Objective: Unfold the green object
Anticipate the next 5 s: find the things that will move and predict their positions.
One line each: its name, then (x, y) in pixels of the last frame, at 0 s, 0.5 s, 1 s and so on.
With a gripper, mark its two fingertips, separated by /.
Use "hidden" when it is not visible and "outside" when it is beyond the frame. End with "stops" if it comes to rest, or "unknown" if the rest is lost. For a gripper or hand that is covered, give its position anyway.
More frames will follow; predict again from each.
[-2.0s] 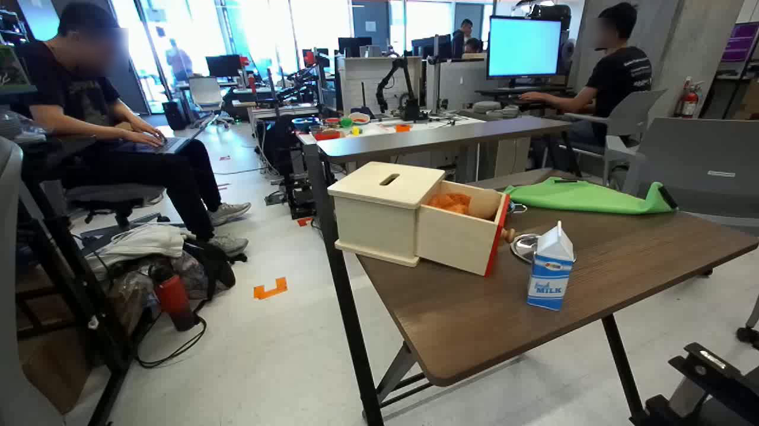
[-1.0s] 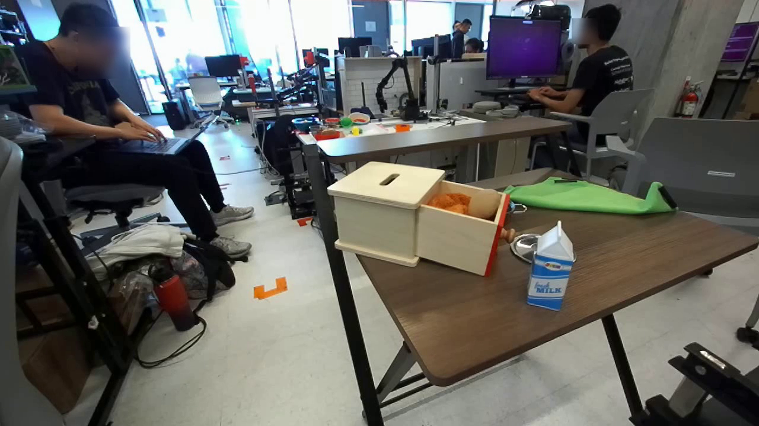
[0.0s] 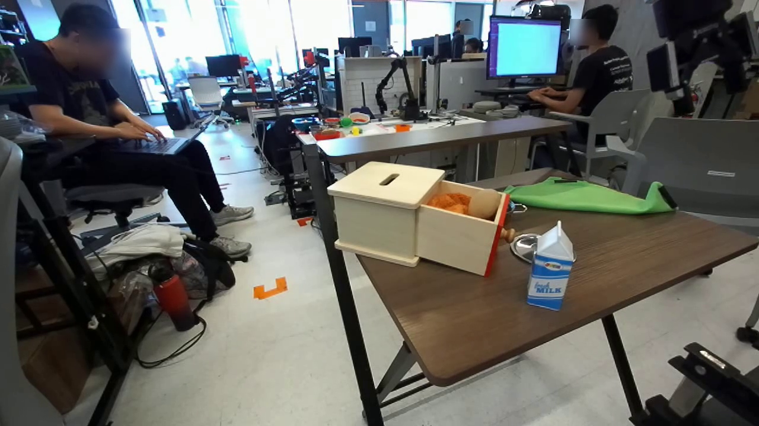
gripper: (737, 93)/(689, 114) (657, 97)/(620, 116) (634, 63)/(595, 73) (633, 65)/(594, 75) (624, 66)/(586, 76) (599, 83)/(572, 95) (589, 104)/(582, 116) (583, 135)/(586, 147) (576, 146)/(581, 161) (566, 156)/(573, 175) (565, 160)/(571, 179)

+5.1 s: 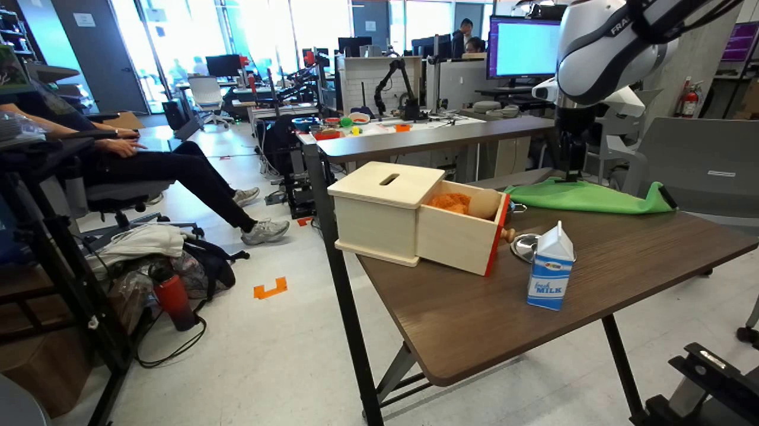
gripper: (565, 160)/(571, 180) (564, 167)/(568, 182) (564, 172)/(566, 180) stops

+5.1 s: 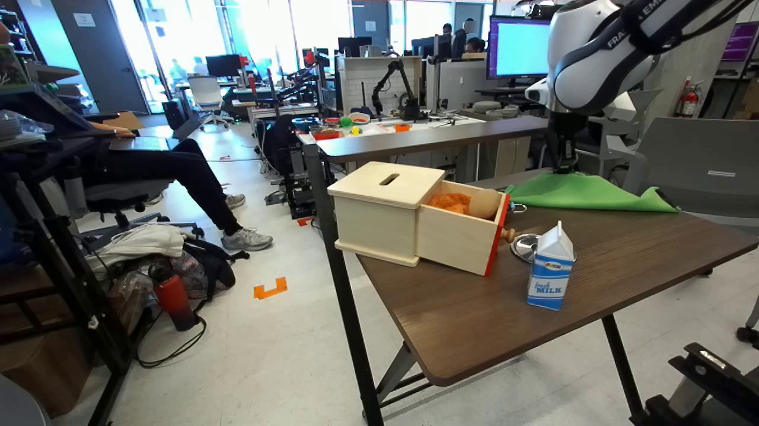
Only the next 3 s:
green cloth: (582, 194) (580, 190) (587, 183) (610, 183) (621, 192) (613, 202) (605, 213)
gripper: (563, 172)/(563, 173) (570, 161)/(570, 162) (594, 149)/(594, 149) (616, 141)/(616, 142) (634, 152)/(635, 154) (645, 150)/(658, 162) (634, 117)/(657, 142)

